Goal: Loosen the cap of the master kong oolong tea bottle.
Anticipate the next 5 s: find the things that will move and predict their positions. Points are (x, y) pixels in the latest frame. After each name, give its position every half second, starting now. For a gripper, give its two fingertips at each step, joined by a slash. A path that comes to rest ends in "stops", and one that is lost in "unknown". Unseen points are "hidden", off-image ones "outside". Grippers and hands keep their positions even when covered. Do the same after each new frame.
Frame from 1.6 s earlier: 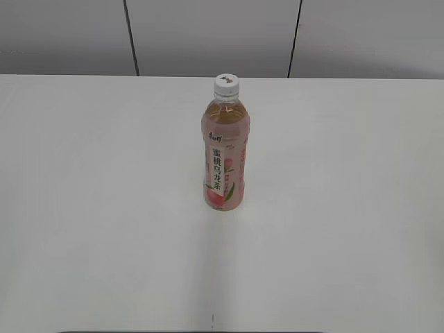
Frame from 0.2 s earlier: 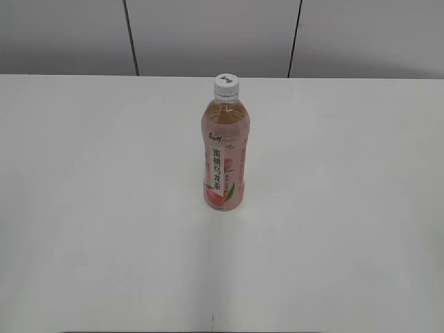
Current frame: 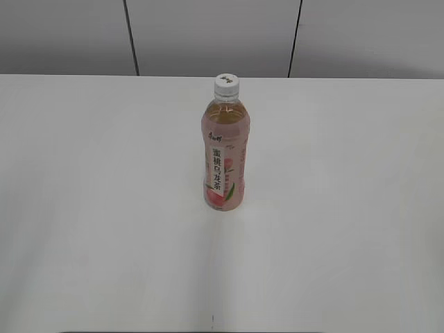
robot's left gripper: outside outside outside outside (90, 98)/(119, 114) (145, 128)/(177, 149) (176, 160)/(202, 183) (198, 149)/(222, 173) (215, 124)/(239, 148) (220, 143)/(242, 166) (226, 129)/(249, 152)

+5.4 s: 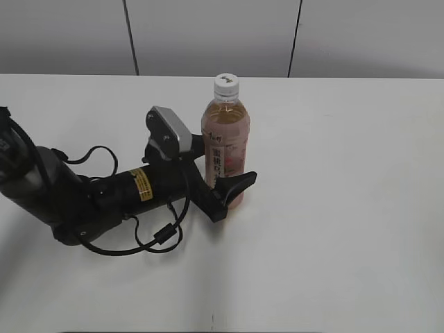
white bottle cap: (227, 84) (228, 85) (236, 87) (245, 89) (252, 90) stops
robot's left gripper: (231, 147)/(252, 170) (234, 150)/(248, 165) (235, 152)/(249, 167) (244, 159)/(256, 177) (235, 153)/(247, 171) (235, 153)/(247, 171) (234, 154)/(246, 172) (234, 154)/(246, 172) (233, 154)/(245, 172) (228, 150)/(240, 169) (227, 150)/(239, 169)
robot's right gripper: outside outside outside outside outside (341, 84)/(367, 88) (254, 57)/(284, 68) (245, 77)/(274, 89) (240, 83)/(268, 99) (234, 79)/(261, 97) (239, 80)/(267, 98)

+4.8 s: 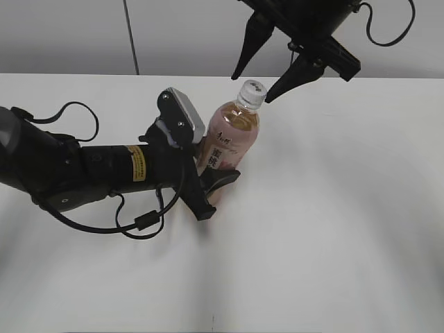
pink oolong tea bottle: (224, 148) (224, 148) (223, 148) (223, 148) (223, 148) (221, 146) (218, 143) (222, 143) (226, 140) (227, 137) (226, 136)
white bottle cap: (253, 92) (253, 93) (253, 92) (255, 93) (257, 94) (259, 93) (248, 88) (249, 87) (252, 84) (251, 79) (251, 79)
robot's left gripper: (227, 150)/(239, 169) (227, 151)/(239, 170) (226, 150)/(238, 169) (226, 150)/(238, 169) (226, 150)/(238, 169) (225, 149)/(237, 168) (224, 145)/(237, 163) (228, 142)/(241, 161) (230, 143)/(242, 162) (231, 136)/(244, 155) (231, 135)/(244, 154)
robot's right gripper: (236, 78)/(263, 97) (239, 82)/(266, 100) (244, 85)/(263, 97) (245, 87)/(264, 98) (253, 94)/(268, 93) (268, 99)/(272, 90) (251, 92)/(250, 84) (250, 71)/(247, 60) (248, 18)/(267, 19) (254, 35)/(294, 53) (230, 63)/(267, 84)

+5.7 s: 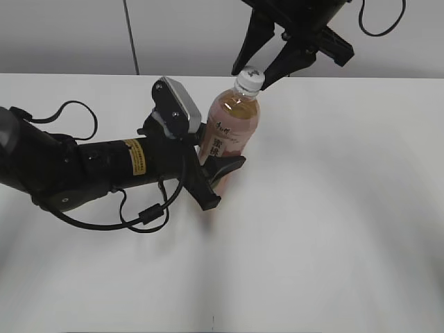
pink oolong tea bottle: (225, 136) (225, 136) (225, 136) (223, 137) (222, 134) (222, 132) (223, 131) (222, 134) (220, 143) (216, 145) (214, 146)
white bottle cap: (250, 78) (251, 79) (251, 80) (249, 77) (246, 73) hidden hidden hidden (316, 135) (312, 169) (311, 172)
robot's left gripper: (231, 136)/(244, 155) (231, 137)/(244, 155) (230, 137)/(243, 155) (229, 137)/(242, 155) (227, 136)/(240, 154) (230, 126)/(244, 143) (229, 126)/(244, 142) (228, 139)/(243, 154) (228, 140)/(243, 154) (224, 146)/(239, 160) (223, 145)/(239, 161)
robot's right gripper: (237, 73)/(257, 84) (235, 76)/(253, 80) (239, 83)/(243, 72) (248, 91)/(236, 74) (248, 89)/(232, 74) (249, 72)/(233, 54) (263, 54)/(253, 35) (296, 71)/(300, 58) (303, 145)/(313, 139) (303, 171)/(313, 165) (298, 173)/(316, 163)

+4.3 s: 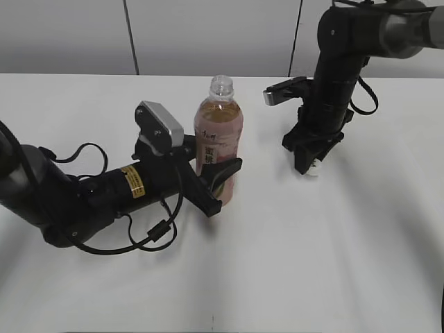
pink oolong tea bottle: (217, 145) (215, 146) (213, 146) (206, 145) (198, 144) stops
robot's left gripper: (225, 145)/(240, 159) (224, 145)/(239, 160) (221, 144)/(241, 162) (188, 147)/(209, 164) (166, 151)/(187, 168) (83, 154)/(113, 157) (41, 149)/(70, 146) (20, 133)/(47, 133) outside/(2, 93) outside outside
robot's right gripper: (302, 170)/(312, 164) (301, 171)/(314, 164) (296, 173)/(317, 163) (295, 173)/(317, 164) (299, 162)/(322, 153) (300, 163)/(324, 154) (300, 160)/(324, 152) (296, 154)/(320, 146) (289, 153)/(313, 147) (288, 152)/(313, 147) (290, 134)/(316, 129)

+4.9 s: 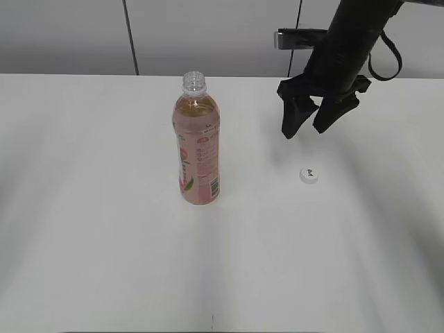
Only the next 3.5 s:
robot's right gripper: (290, 137)/(315, 132) (295, 125)/(321, 120) (393, 128)/(422, 126) outside outside outside stops

